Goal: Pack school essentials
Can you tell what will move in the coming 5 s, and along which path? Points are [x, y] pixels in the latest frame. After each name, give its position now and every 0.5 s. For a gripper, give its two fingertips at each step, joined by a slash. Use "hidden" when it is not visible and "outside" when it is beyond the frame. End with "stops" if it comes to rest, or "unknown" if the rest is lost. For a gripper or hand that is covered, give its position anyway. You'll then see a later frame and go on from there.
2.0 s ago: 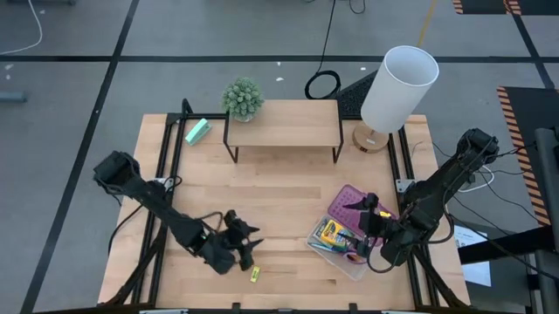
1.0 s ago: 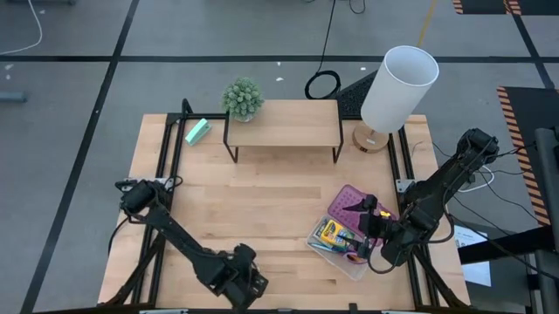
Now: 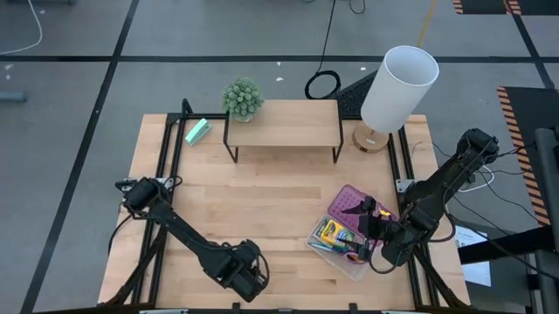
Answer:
small yellow eraser: hidden hidden [255, 274] hidden hidden hidden hidden hidden [274, 256] hidden hidden
robot's left gripper: [246, 264]/[254, 272] [250, 270]/[267, 281] [248, 270]/[261, 278] [249, 266]/[255, 272] [254, 265]/[256, 268] [263, 253]/[264, 256] [274, 251]/[276, 254] [272, 251]/[278, 258] [267, 247]/[277, 258] [271, 249]/[276, 256] [273, 249]/[275, 253]

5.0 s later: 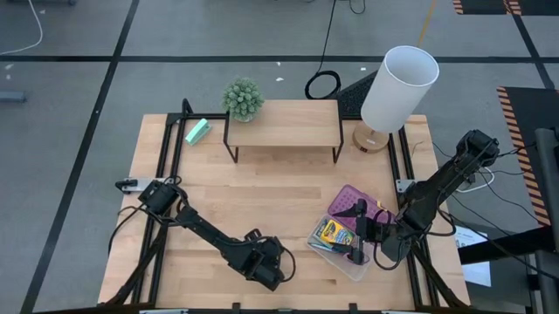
small yellow eraser: hidden hidden hidden hidden [300, 249] [301, 250] [305, 252] [305, 253] [307, 255] [320, 264] [333, 273]
robot's left gripper: [273, 249]/[275, 253] [275, 249]/[277, 253] [281, 244]/[283, 249] [294, 244]/[294, 250] [298, 248]/[299, 254] [299, 250]/[299, 255] [304, 250]/[304, 255] [304, 250]/[304, 255] [304, 250]/[304, 255] [303, 248]/[304, 258] [299, 242]/[301, 258]
robot's right gripper: [329, 242]/[332, 216] [329, 242]/[332, 216] [326, 244]/[328, 218] [318, 265]/[313, 244] [313, 265]/[309, 247] [313, 264]/[309, 248] [312, 261]/[309, 250] [305, 252]/[303, 247] [304, 253]/[303, 251] [306, 257]/[306, 256] [332, 272]/[332, 271]

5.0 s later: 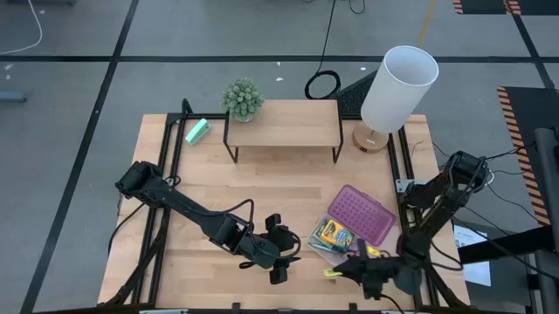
small yellow eraser: [333, 273] [331, 266] [329, 256] [329, 248] [331, 246] [332, 248] [331, 247] hidden hidden [337, 261] [336, 261]
robot's left gripper: [299, 242]/[301, 258] [301, 243]/[303, 259] [298, 249]/[301, 265] [301, 250]/[304, 266] [302, 250]/[304, 266] [302, 251]/[304, 267] [302, 250]/[304, 267] [302, 250]/[304, 266] [301, 250]/[304, 266] [294, 241]/[298, 257] [282, 231]/[286, 248]
robot's right gripper: [332, 272]/[332, 271] [331, 268]/[331, 267] [331, 256]/[331, 255] [331, 245]/[330, 244] [332, 250]/[328, 243] [336, 259]/[330, 247] [339, 261]/[330, 243] [342, 262]/[334, 248] [340, 259]/[332, 242] [348, 268]/[340, 249] [349, 246]/[345, 231]

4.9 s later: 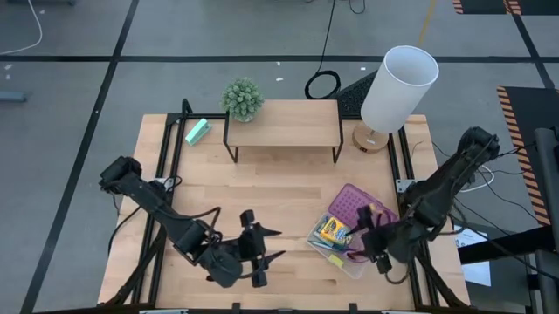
robot's left gripper: [283, 233]/[287, 251] [285, 218]/[287, 227] [285, 221]/[285, 221] [258, 214]/[258, 214] [242, 204]/[242, 204] [242, 191]/[242, 193] [243, 195]/[243, 196] [243, 198]/[243, 198] [243, 199]/[242, 200] [240, 205]/[240, 205] [236, 210]/[236, 210]
robot's right gripper: [351, 255]/[345, 238] [348, 229]/[346, 221] [347, 218]/[347, 218] [351, 212]/[351, 212] [350, 212]/[350, 212] [347, 211]/[347, 211] [346, 211]/[346, 211] [347, 204]/[347, 204] [354, 198]/[354, 198] stops

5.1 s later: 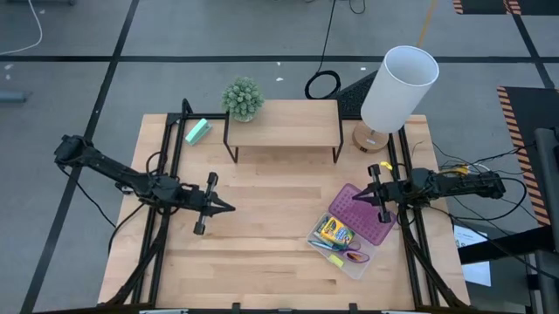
robot's left gripper: [236, 210]/[236, 210] [228, 206]/[228, 206] [222, 202]/[222, 202] [219, 191]/[219, 191] [219, 189]/[219, 189] stops

